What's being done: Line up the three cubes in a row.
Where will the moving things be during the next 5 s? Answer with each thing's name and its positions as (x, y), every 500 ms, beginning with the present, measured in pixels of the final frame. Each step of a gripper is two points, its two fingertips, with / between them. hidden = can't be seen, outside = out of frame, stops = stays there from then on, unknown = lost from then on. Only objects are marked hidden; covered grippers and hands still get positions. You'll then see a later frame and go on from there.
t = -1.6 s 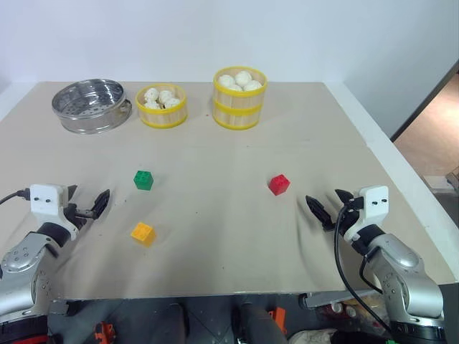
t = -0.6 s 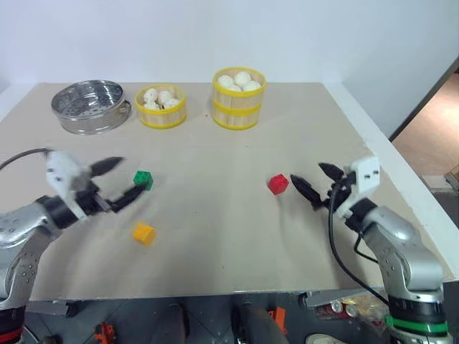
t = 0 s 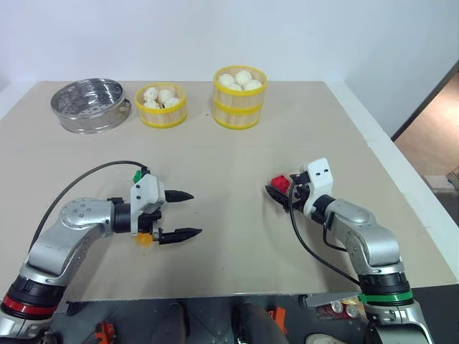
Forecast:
red cube: (279, 184) (263, 188) (248, 192) (237, 195) stops
green cube: (143, 180) (143, 180) (143, 180) (143, 180) (143, 180) (143, 180) (143, 180) (143, 180) (149, 175) (164, 163) (188, 184)
left gripper: (194, 197)/(203, 229) (183, 195)/(193, 227) (172, 193)/(183, 224) (166, 190)/(180, 220) (166, 189)/(181, 219) (134, 170)/(159, 184) (120, 167)/(150, 170) (130, 173)/(156, 176) (141, 170)/(160, 176) (158, 156)/(174, 169) (189, 176)/(196, 192)
right gripper: (289, 175)/(265, 186) (270, 180)/(255, 193) (251, 185)/(246, 201) (239, 187)/(239, 206) (236, 183)/(238, 210) (238, 166)/(237, 194) (239, 158)/(236, 188) (236, 155)/(233, 185) (236, 149)/(232, 181) (238, 150)/(234, 182) (240, 148)/(235, 180)

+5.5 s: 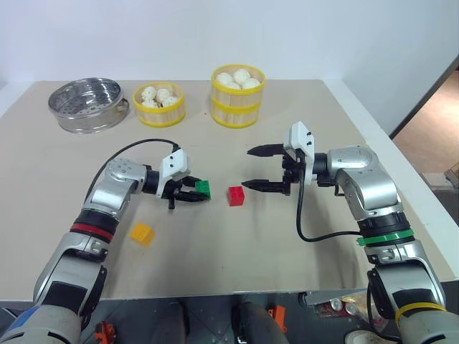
green cube: (203, 190) (204, 194) (205, 198) stops
yellow cube: (143, 234) (143, 234) (143, 234) (143, 234) (143, 234) (143, 234) (143, 234) (143, 234) (141, 233) (142, 216) (151, 202)
left gripper: (203, 181)/(209, 197) (205, 186)/(211, 201) (206, 188)/(211, 209) (207, 184)/(210, 211) (196, 163)/(205, 190) (154, 156)/(181, 175) (147, 179)/(174, 195) (139, 202)/(167, 214) (133, 221)/(159, 229) (140, 207)/(157, 216) (158, 193)/(165, 207)
right gripper: (247, 153)/(241, 183) (247, 153)/(241, 183) (247, 154)/(242, 185) (248, 156)/(243, 186) (249, 156)/(244, 186) (252, 158)/(247, 188) (246, 170)/(245, 202) (241, 181)/(243, 216) (236, 189)/(241, 226) (236, 183)/(240, 218) (238, 176)/(239, 210)

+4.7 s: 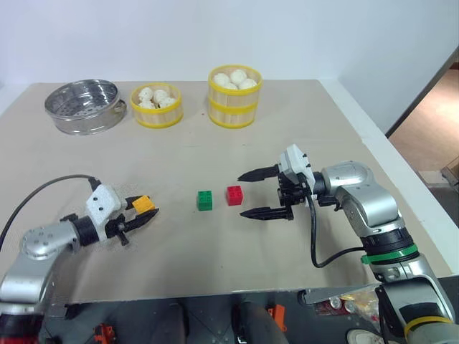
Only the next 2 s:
yellow cube: (144, 206) (156, 199) (167, 201) (170, 204) (170, 205)
left gripper: (146, 196)/(159, 209) (166, 191)/(169, 206) (177, 195)/(179, 209) (179, 197)/(181, 211) (181, 190)/(183, 219)
right gripper: (237, 179)/(240, 214) (238, 174)/(239, 208) stops

